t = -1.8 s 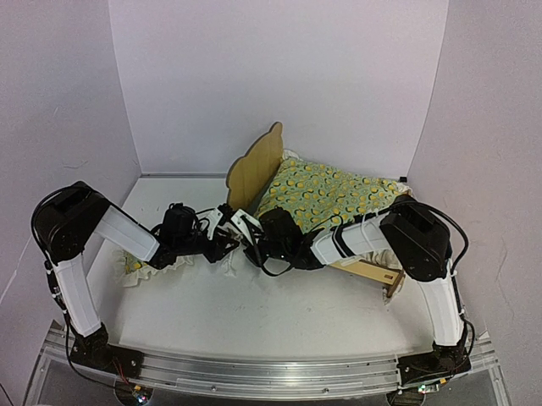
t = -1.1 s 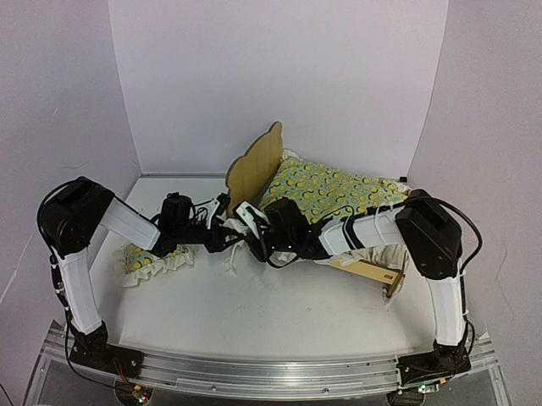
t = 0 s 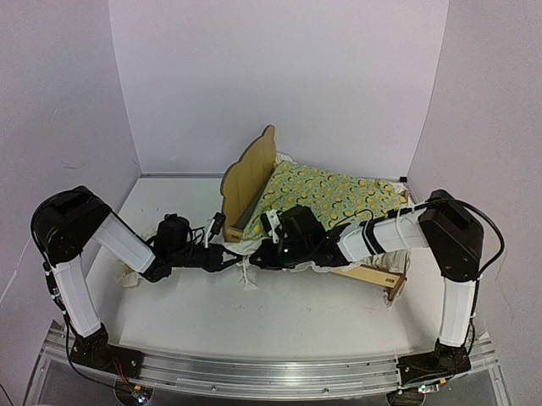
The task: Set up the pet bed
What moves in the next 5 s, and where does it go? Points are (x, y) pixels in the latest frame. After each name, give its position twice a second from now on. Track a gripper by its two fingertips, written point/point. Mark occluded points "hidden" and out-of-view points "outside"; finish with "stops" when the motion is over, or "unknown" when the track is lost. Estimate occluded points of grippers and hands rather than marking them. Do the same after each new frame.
robot's left gripper: (241, 258)/(241, 258) (238, 255)/(240, 256) (223, 256)/(231, 258) (224, 243)/(230, 246) (231, 250)/(238, 255) (225, 250)/(233, 255) (227, 243)/(235, 246) (231, 245)/(238, 250) (232, 246)/(240, 251) (237, 251)/(245, 257) (224, 252)/(232, 258)
robot's right gripper: (252, 260)/(252, 260) (241, 246)/(241, 246) (243, 251)/(243, 251) (243, 251)/(243, 251) stops

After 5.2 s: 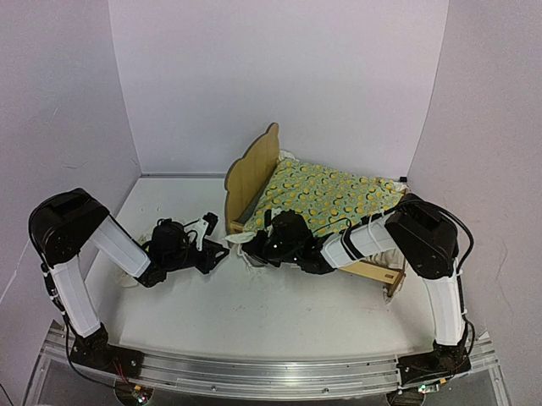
robot's left gripper: (222, 248)/(228, 252) (232, 247)/(238, 251) (238, 246)/(242, 249) (236, 248)/(236, 248) (231, 249)/(231, 249) (228, 244)/(228, 244) (224, 236)/(224, 236) (199, 210)/(199, 210) (182, 185)/(182, 185) (198, 246)/(212, 247) (216, 240)/(235, 247)
robot's right gripper: (245, 247)/(245, 247) (245, 247)/(245, 247) (245, 247)/(245, 247) (246, 249)/(247, 249) (244, 253)/(252, 254) (228, 267)/(244, 258) (240, 262)/(240, 261) (257, 263)/(257, 262) (263, 264)/(264, 263) (260, 265)/(261, 264) (257, 263)/(258, 263)

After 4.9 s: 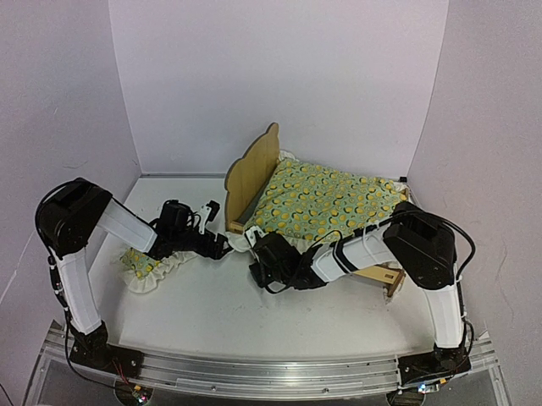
robot's left gripper: (215, 237)/(234, 245) (220, 253)/(232, 259) (216, 255)/(222, 258) (205, 238)/(206, 238) (182, 212)/(183, 212) (170, 192)/(170, 192) (172, 191)/(172, 191) (174, 203)/(174, 203) (165, 226)/(189, 218) (212, 238)/(231, 233) (223, 246)/(234, 243)
robot's right gripper: (258, 264)/(258, 264) (255, 259)/(256, 258) (255, 259)/(256, 258) (255, 259)/(255, 258) (254, 259)/(255, 258) (246, 251)/(247, 251) (245, 256)/(246, 256) (240, 266)/(241, 266) (251, 286)/(273, 275) (300, 237)/(327, 224) (353, 215)/(387, 208)

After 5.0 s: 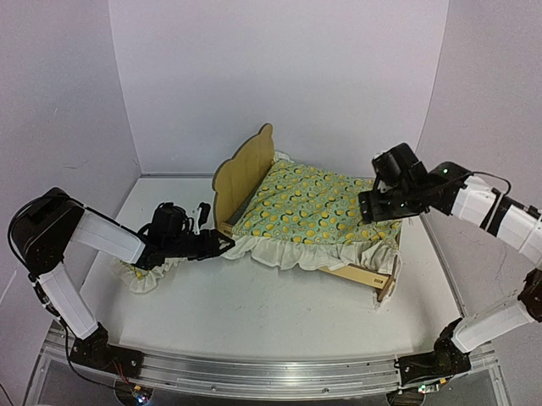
wooden pet bed frame: (306, 217) (306, 217) (306, 217) (306, 217) (306, 217) (305, 216) (300, 212) stops
lemon-print ruffled mattress with ties: (317, 215) (317, 215) (313, 215) (307, 214) (306, 215) (305, 214) (298, 210) (292, 206) (293, 208) (293, 208) (295, 212)
robot's left gripper: (223, 247)/(234, 243) (226, 245)/(228, 244) (218, 234)/(218, 234) (204, 232)/(205, 232) (188, 240)/(200, 238) (201, 210)/(223, 209) (200, 181)/(220, 182) (183, 171)/(208, 174) (179, 179)/(203, 179) (183, 184)/(205, 183) (181, 198)/(203, 196)
robot's right gripper: (362, 210)/(394, 206) (400, 231)/(419, 235) (392, 237)/(407, 240) (394, 242)/(401, 244) (391, 242)/(404, 245) (382, 244)/(407, 246) (357, 247)/(378, 241) (341, 253)/(357, 246) (368, 218)/(397, 223) (385, 207)/(398, 212) (390, 212)/(392, 213)

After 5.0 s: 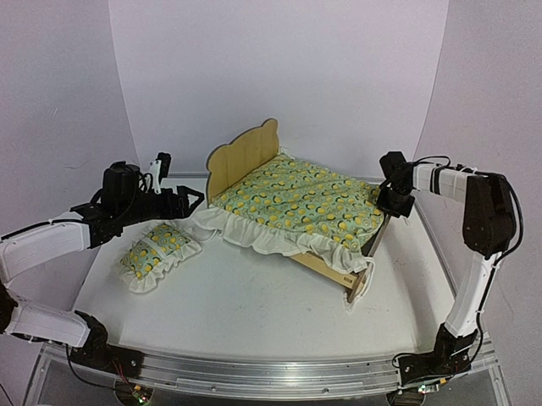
wooden pet bed frame: (297, 210) (292, 225) (290, 237) (289, 232) (288, 227) stops
lemon-print ruffled mattress with ties: (296, 211) (294, 227) (289, 239) (287, 234) (286, 229) (285, 227) stops
robot's left gripper: (181, 198)/(203, 196) (185, 201)/(207, 198) (197, 207)/(218, 205) (186, 177)/(212, 176) (271, 243)/(289, 259) (302, 274)/(319, 301) (244, 261)/(259, 290) (269, 261)/(277, 287) (289, 263)/(293, 280) (284, 271)/(288, 292) (274, 272)/(274, 272)
robot's right gripper: (390, 212)/(392, 213) (401, 216)/(403, 217) (400, 245)/(403, 246) (377, 226)/(396, 238) (358, 249)/(385, 247) (336, 299)/(355, 287) (307, 307)/(316, 276) (306, 305)/(311, 281) (311, 295)/(311, 294) (310, 289)/(310, 288) (307, 285)/(307, 285)

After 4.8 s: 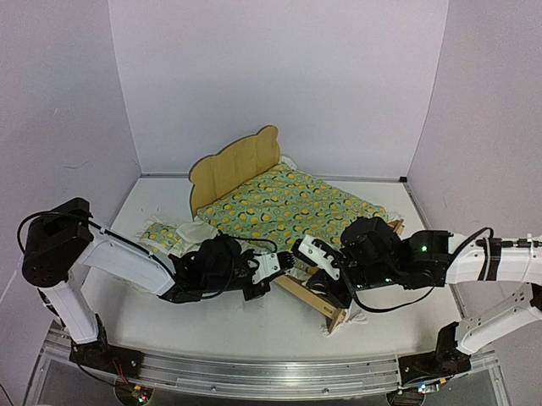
lemon-print ruffled mattress with ties: (286, 222) (286, 228) (286, 234) (286, 236) (286, 236) (288, 236) (286, 232) (283, 226) (282, 222) (283, 226) (285, 227)
robot's left gripper: (283, 271)/(283, 272) (255, 271)/(255, 272) (242, 257)/(257, 280) (218, 271)/(239, 270) (247, 278)/(251, 276) (228, 252)/(228, 252) (202, 252)/(218, 256) (229, 265)/(242, 280) (273, 263)/(287, 285) (296, 276)/(309, 304) (290, 288)/(292, 290)
robot's right gripper: (308, 285)/(308, 285) (296, 288)/(296, 288) (289, 298)/(303, 286) (338, 240)/(366, 233) (334, 259)/(354, 250) (328, 317)/(338, 302) (325, 320)/(330, 310) (309, 267)/(311, 266) (307, 265)/(325, 258) (334, 288)/(349, 281) (317, 328)/(327, 318)

